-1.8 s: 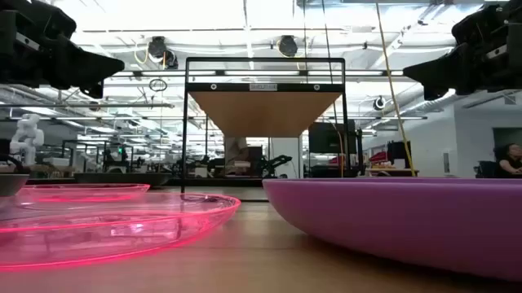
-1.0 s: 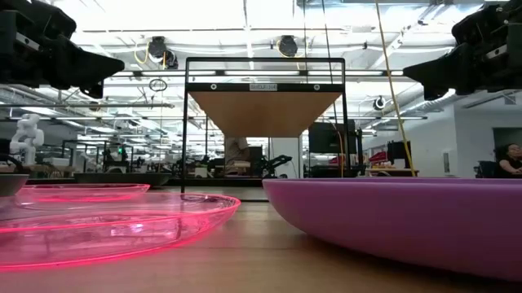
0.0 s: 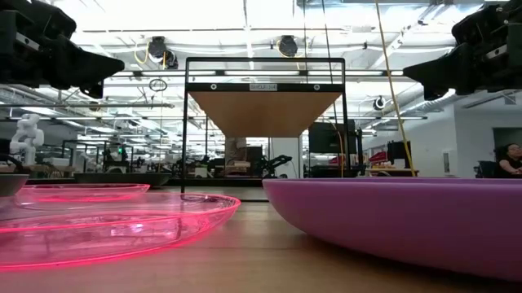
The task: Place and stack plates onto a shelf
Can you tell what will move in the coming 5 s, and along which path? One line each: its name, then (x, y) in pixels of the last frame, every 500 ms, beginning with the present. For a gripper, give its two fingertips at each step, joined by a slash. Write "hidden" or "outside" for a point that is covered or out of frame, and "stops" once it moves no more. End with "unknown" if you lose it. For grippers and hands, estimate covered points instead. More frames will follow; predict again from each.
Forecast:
robot's left gripper: (122, 65)/(122, 65) (122, 65)/(122, 65) (122, 65)/(122, 65) (122, 65)/(122, 65) (122, 65)/(122, 65) (122, 64)/(122, 64) (121, 71)/(121, 71) (123, 87)/(123, 87) (125, 86)/(124, 86) (127, 79)/(127, 79) (135, 34)/(135, 34)
robot's right gripper: (407, 83)/(407, 83) (407, 83)/(407, 83) (407, 83)/(407, 83) (407, 83)/(407, 83) (407, 83)/(407, 83) (407, 76)/(407, 76) (403, 0)/(403, 0) outside outside outside outside

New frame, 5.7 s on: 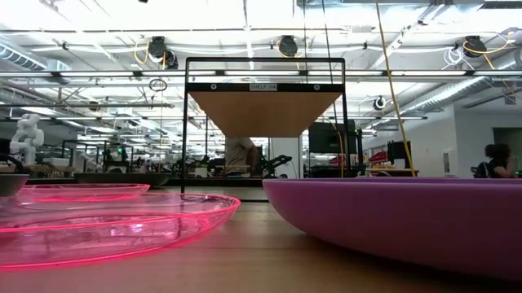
robot's left gripper: outside outside outside outside (229, 28)/(229, 28) stops
robot's right gripper: outside (380, 45)/(380, 45) (395, 110)/(395, 110) (383, 126)/(383, 128) (386, 129)/(389, 131) (379, 149)/(381, 148) (401, 174)/(401, 171) (404, 177)/(404, 175) (404, 176)/(404, 176) (407, 182)/(407, 180) (403, 180)/(403, 180)

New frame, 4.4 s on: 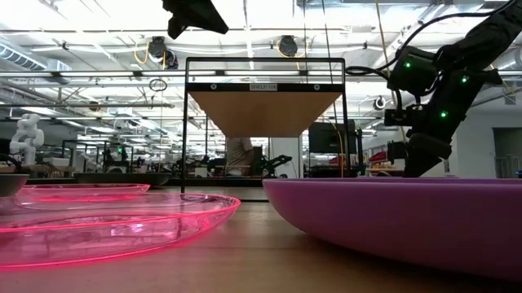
opaque pink plate: hidden hidden (397, 164) (381, 128) (374, 100) (341, 79) (310, 71) (283, 83) hidden hidden hidden
robot's left gripper: (228, 30)/(228, 30) (228, 31)/(228, 31) (228, 31)/(228, 31) (227, 34)/(227, 34) (227, 34)/(227, 34) (227, 34)/(227, 34) (215, 40)/(215, 40) (190, 40)/(190, 40) (185, 36)/(185, 36) stops
robot's right gripper: (406, 181)/(407, 178) (407, 182)/(407, 182) (384, 155)/(384, 155) (365, 116)/(365, 116) (363, 91)/(363, 91) (346, 64)/(346, 64) (310, 65)/(310, 65) (287, 79)/(287, 79) (267, 103)/(267, 103) (264, 105)/(264, 105) (264, 112)/(264, 112)

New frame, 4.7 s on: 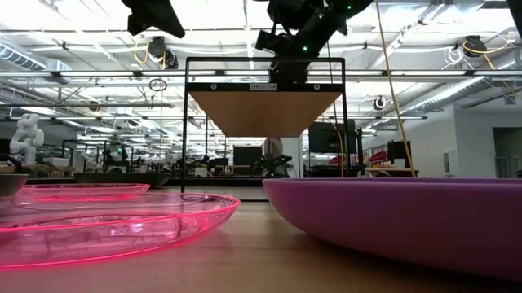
robot's right gripper: (264, 108)/(264, 108) (261, 113)/(261, 112) (264, 116)/(264, 115) (256, 110)/(256, 110) (256, 110)/(256, 110) (259, 112)/(259, 111) (260, 104)/(261, 103) (263, 112)/(264, 112) (263, 112)/(263, 112) (263, 101)/(264, 101) (293, 61)/(294, 63)

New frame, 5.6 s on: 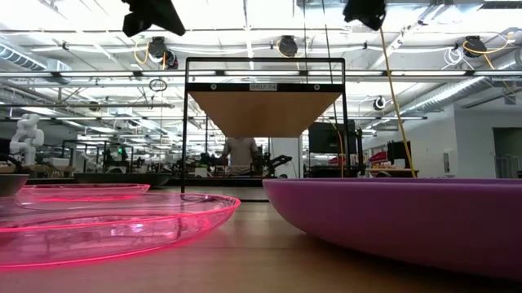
transparent green plate: hidden hidden hidden hidden hidden hidden hidden hidden (426, 177) (420, 161) (415, 145)
robot's left gripper: (185, 32)/(185, 32) outside outside (162, 24)/(162, 24) (167, 28)/(167, 28) stops
robot's right gripper: (347, 17)/(346, 22) outside (459, 52)/(454, 59) (445, 136)/(438, 143) (446, 170)/(437, 172) (452, 188)/(444, 188) (451, 192)/(449, 193) (445, 186)/(445, 186) (435, 159)/(434, 159) (427, 130)/(427, 130) (415, 97)/(415, 97)

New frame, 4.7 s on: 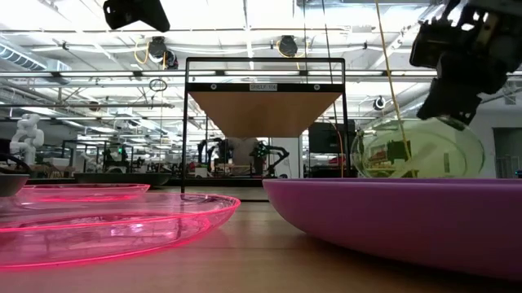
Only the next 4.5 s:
transparent green plate: (418, 155) (414, 139) (410, 117) (388, 65) (351, 33) (315, 20) (295, 22) (288, 25) (284, 26) (282, 28)
robot's left gripper: (168, 29)/(168, 29) (170, 30)/(170, 30) (175, 34)/(175, 34) (180, 40)/(180, 40) (182, 43)/(182, 43) outside outside outside outside (251, 7)/(246, 1)
robot's right gripper: (421, 112)/(421, 112) (406, 89)/(406, 89) (407, 68)/(407, 68) (391, 14)/(391, 15) outside outside outside outside outside outside

